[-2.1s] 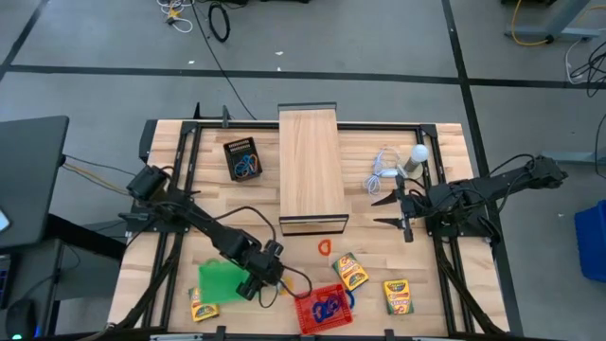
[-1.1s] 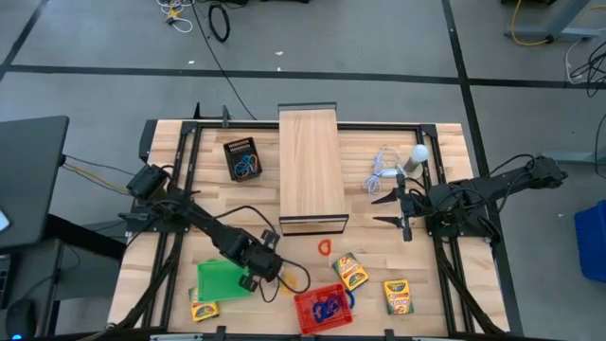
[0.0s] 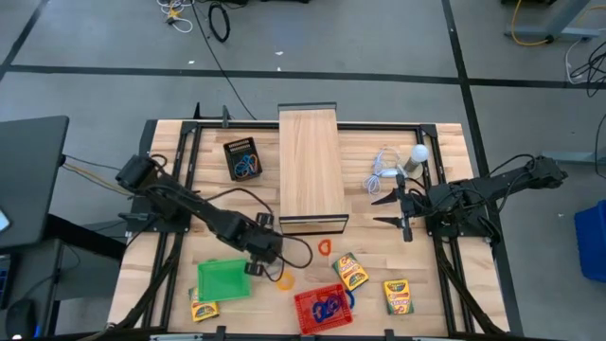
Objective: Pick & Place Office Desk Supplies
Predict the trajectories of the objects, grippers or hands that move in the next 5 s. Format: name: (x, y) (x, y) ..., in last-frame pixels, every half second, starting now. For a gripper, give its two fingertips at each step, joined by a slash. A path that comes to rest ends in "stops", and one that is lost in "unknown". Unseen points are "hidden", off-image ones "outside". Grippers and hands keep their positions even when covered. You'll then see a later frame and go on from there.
light blue paper clip: hidden hidden hidden hidden hidden hidden (312, 298) (312, 263) (285, 199) (268, 184) (251, 169)
yellow-orange ring clip: (285, 280) (285, 282) (282, 281) (285, 287) (287, 293) (290, 296) stops
robot's left gripper: (273, 243)/(271, 252) (278, 262)/(275, 276) (277, 272)/(276, 286) (274, 271)/(274, 281) (276, 286)/(276, 286) (281, 279)/(281, 279) (309, 304)/(309, 304) (309, 268)/(309, 268) (285, 202)/(285, 202) (257, 161)/(257, 161) (242, 162)/(242, 162)

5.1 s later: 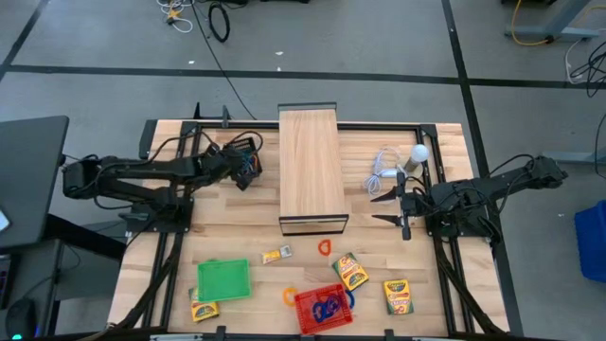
green plastic tray: (223, 280) (223, 280) (223, 280) (223, 280) (223, 280) (223, 280) (227, 275) (237, 262) (242, 240) (241, 234) (240, 234)
robot's left gripper: (242, 161)/(242, 161) (243, 158)/(247, 162) (245, 161)/(252, 170) (258, 178)/(261, 185) (238, 231)/(238, 231) (232, 275)/(232, 275) (236, 276)/(236, 276) (251, 249)/(251, 249) (251, 216)/(251, 216) (240, 215)/(240, 215) (225, 238)/(225, 245)

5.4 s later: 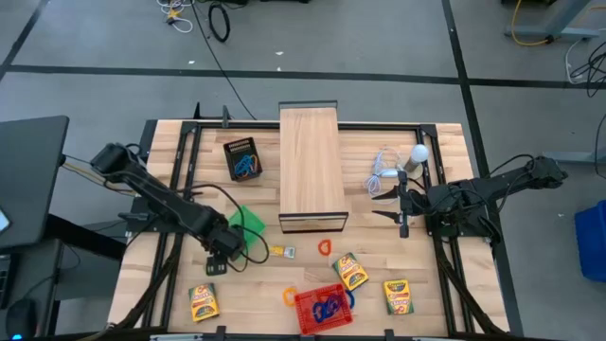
green ring clip: (212, 265) hidden hidden hidden hidden hidden hidden hidden hidden hidden (303, 285)
robot's left gripper: (222, 246)/(222, 261) (222, 252)/(221, 268) (225, 250)/(223, 265) (216, 261)/(212, 276) (215, 256)/(212, 269) (216, 267)/(213, 279) (215, 260)/(213, 269) (211, 267)/(211, 267) (234, 271)/(234, 271) (275, 276)/(275, 276) (305, 288)/(305, 288)

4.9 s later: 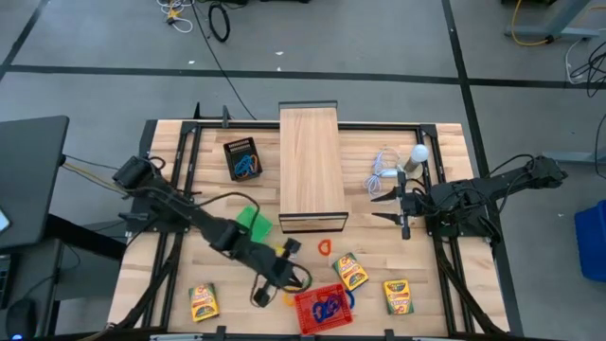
green ring clip: (303, 283) (303, 293) (307, 299) (307, 301) (310, 301) (311, 312) stops
yellow-orange ring clip: (291, 296) (291, 296) (291, 296) (291, 296) (291, 296) (291, 296) hidden hidden hidden hidden (288, 281)
robot's left gripper: (302, 286)/(302, 286) (304, 292)/(304, 292) (301, 300)/(301, 300) (301, 302)/(301, 302) (306, 298)/(302, 301) (307, 284)/(297, 295) (290, 284)/(280, 295) (290, 290)/(280, 299) (292, 296)/(283, 301) (282, 292)/(282, 293) (286, 287)/(285, 288)

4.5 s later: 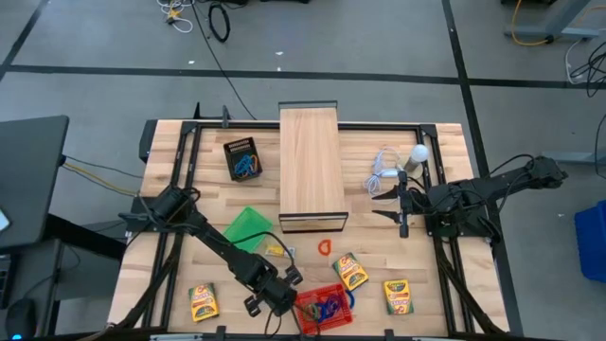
yellow-orange ring clip: hidden (288, 281) (300, 293) (312, 305) (312, 306) (312, 307) (310, 307) (308, 307) stops
robot's left gripper: (282, 292)/(282, 293) (286, 287)/(285, 288) (296, 290)/(296, 290) (309, 309)/(309, 309) (314, 302)/(313, 302) (314, 299)/(309, 303) (310, 293)/(303, 298) (306, 286)/(300, 292) (308, 275)/(302, 282) (309, 265)/(303, 272) (306, 253)/(302, 261)
robot's right gripper: (372, 211)/(372, 199) (372, 211)/(372, 198) (372, 211)/(372, 199) (372, 212)/(372, 199) (372, 211)/(371, 199) (372, 211)/(371, 199) (366, 222)/(365, 210) (363, 229)/(361, 217) (364, 234)/(362, 221) (361, 262)/(358, 251) (356, 292)/(352, 282)

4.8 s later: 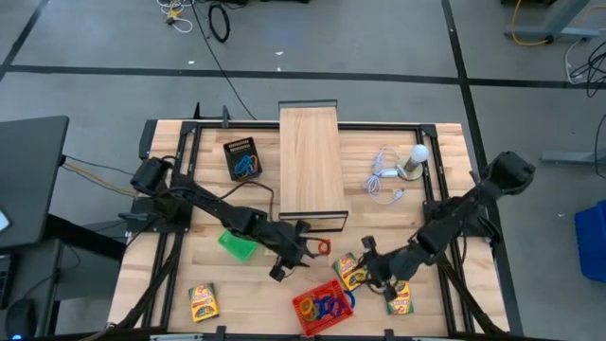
blue ring clip: (347, 299) (347, 299) (347, 299) (347, 299) (347, 299) (347, 299) (349, 301) (350, 304) (346, 310) (331, 303) (316, 296)
red plastic basket: (322, 308) (319, 308) (316, 309) (312, 308) stops
robot's right gripper: (356, 283)/(352, 271) (355, 298)/(354, 297) (347, 306)/(347, 306) (331, 295)/(331, 295) (348, 299)/(348, 299) (354, 309)/(349, 300) (356, 308)/(350, 299) (356, 307)/(355, 306) (353, 317)/(353, 316) (345, 325)/(345, 325) (321, 302)/(321, 301)

